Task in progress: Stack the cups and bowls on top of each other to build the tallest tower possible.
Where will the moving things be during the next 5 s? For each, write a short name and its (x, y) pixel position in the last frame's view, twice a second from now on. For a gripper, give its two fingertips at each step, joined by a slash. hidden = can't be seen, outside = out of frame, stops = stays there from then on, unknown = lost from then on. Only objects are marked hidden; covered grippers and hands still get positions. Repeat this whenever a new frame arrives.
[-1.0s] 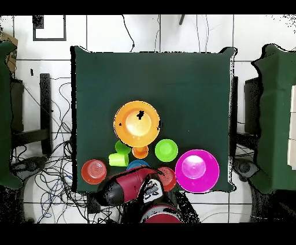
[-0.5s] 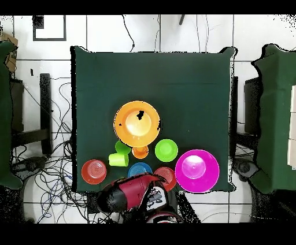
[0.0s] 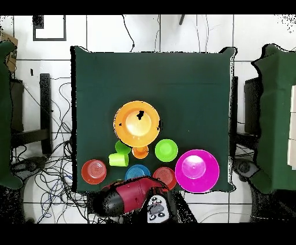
small blue bowl: (138, 177) (134, 178) (134, 177) hidden hidden (134, 124) (131, 123) (131, 125) (132, 126) (133, 128) (137, 127)
gripper: (126, 183)/(126, 183) (122, 182)/(122, 182) (122, 179)/(122, 179) (121, 157)/(121, 157) (124, 134)/(124, 134) (123, 123)/(123, 123) (119, 126)/(119, 126) (119, 127)/(119, 127) (119, 129)/(119, 129) (121, 130)/(121, 130) (124, 130)/(124, 130)

